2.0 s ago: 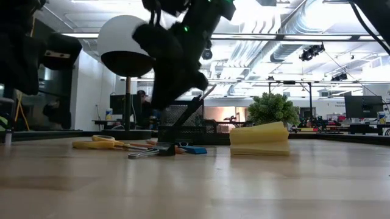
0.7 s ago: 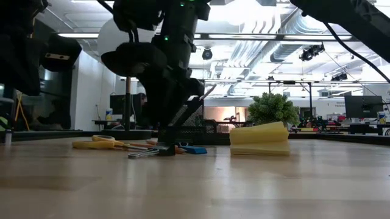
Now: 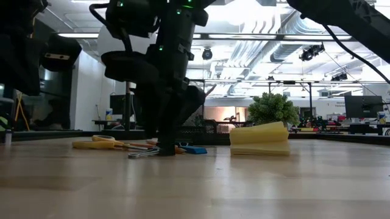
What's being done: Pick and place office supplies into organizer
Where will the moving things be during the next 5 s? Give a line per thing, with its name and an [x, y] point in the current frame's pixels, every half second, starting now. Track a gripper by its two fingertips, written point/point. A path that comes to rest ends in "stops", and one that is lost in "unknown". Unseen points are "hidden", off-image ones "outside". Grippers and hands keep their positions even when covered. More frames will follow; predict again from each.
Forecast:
robot's right gripper: [146, 138]/[158, 138] [159, 141]/[170, 141] [153, 145]/[165, 145] [154, 150]/[164, 149] [152, 150]/[160, 150] [155, 150]/[158, 150] [149, 136]/[149, 136] [152, 133]/[156, 133] [151, 136]/[160, 136] [156, 151]/[163, 150] [161, 150]/[161, 150]

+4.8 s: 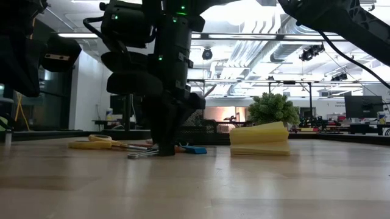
robot's right gripper: [159, 151]/[163, 150] [160, 149]/[160, 149] [159, 147]/[159, 147] [160, 144]/[161, 144] [154, 143]/[161, 142] [158, 142]/[163, 142] [170, 151]/[175, 150] [170, 149]/[170, 149] [168, 144]/[168, 144] [166, 132]/[166, 132] [145, 128]/[150, 130]

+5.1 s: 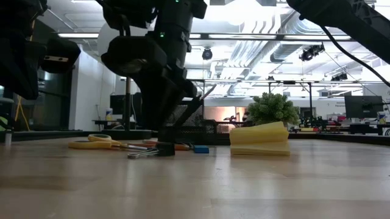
robot's left gripper: [24, 76]/[23, 76] [24, 76]/[23, 76] [24, 76]/[23, 76] [23, 77]/[22, 77] [26, 77]/[24, 77] [76, 77]/[76, 77] [93, 90]/[92, 90] [82, 100]/[70, 102] [94, 116]/[79, 118] [95, 127]/[83, 129] [93, 131]/[79, 133]
robot's right gripper: [146, 129]/[152, 130] [186, 132]/[190, 132] [213, 128]/[215, 127] [219, 121]/[220, 120] [223, 117]/[224, 114] [242, 127]/[242, 122] [257, 140]/[256, 133] [245, 129]/[244, 122] [233, 128]/[233, 120] stops

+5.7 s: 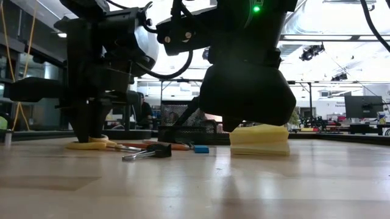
yellow-handled scissors: [100, 144] [111, 123] [123, 103] [142, 72] [158, 52] [156, 61] [147, 71] [146, 75] [158, 83] [161, 95] [164, 97]
robot's left gripper: [86, 137]/[83, 138] [91, 125]/[89, 125] [100, 101]/[98, 101] [132, 54]/[130, 54] [144, 39]/[143, 39] [147, 44]/[147, 44] [136, 56]/[136, 56] [134, 56]/[134, 57] [148, 60]/[148, 61] [151, 71]/[150, 72] [153, 74]/[152, 75]
robot's right gripper: [228, 128]/[228, 121] [234, 126]/[234, 118] [253, 117]/[253, 109] [252, 114]/[253, 106] [237, 108]/[239, 101] [233, 106]/[236, 99] [231, 107]/[234, 100] [229, 107]/[232, 100] [227, 107]/[231, 100] [224, 106]/[228, 99] [220, 105]/[224, 98]

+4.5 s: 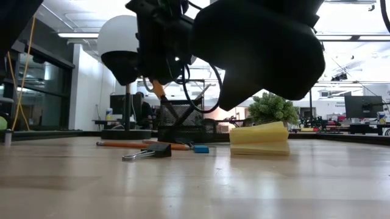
yellow-handled scissors: [161, 95] [164, 97] [167, 99] stops
robot's left gripper: [151, 71]/[150, 72] [153, 74]/[152, 75] [161, 67]/[152, 71] [167, 58]/[157, 64] [168, 41]/[160, 49] [141, 15]/[135, 18] [110, 11]/[103, 10] [96, 34]/[93, 33] [105, 66]/[105, 66] [106, 111]/[105, 111] [107, 114]/[106, 114]
robot's right gripper: [224, 106]/[228, 99] [220, 105]/[224, 98] [220, 105]/[224, 98] [221, 106]/[225, 99] [224, 109]/[228, 102] [240, 106]/[242, 99] [236, 95]/[238, 88] [221, 105]/[223, 98] [217, 108]/[219, 101] [219, 105]/[221, 98] [214, 104]/[216, 97]

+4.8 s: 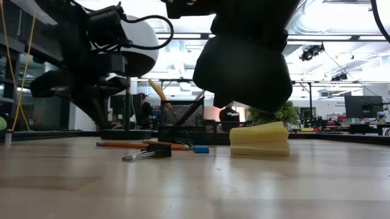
robot's left gripper: [101, 115]/[100, 115] [97, 117]/[96, 117] [87, 131]/[86, 131] [86, 132]/[85, 132] [85, 132]/[78, 132] [97, 120]/[85, 119] [91, 128]/[79, 128] [93, 133]/[81, 134] [102, 125]/[90, 125] [100, 124]/[87, 124] [99, 124]/[87, 125]
robot's right gripper: [217, 104]/[219, 97] [213, 104]/[216, 97] [210, 103]/[213, 96] [210, 103]/[213, 96] [209, 103]/[211, 96] [208, 103]/[210, 96] [206, 104]/[209, 97] stops

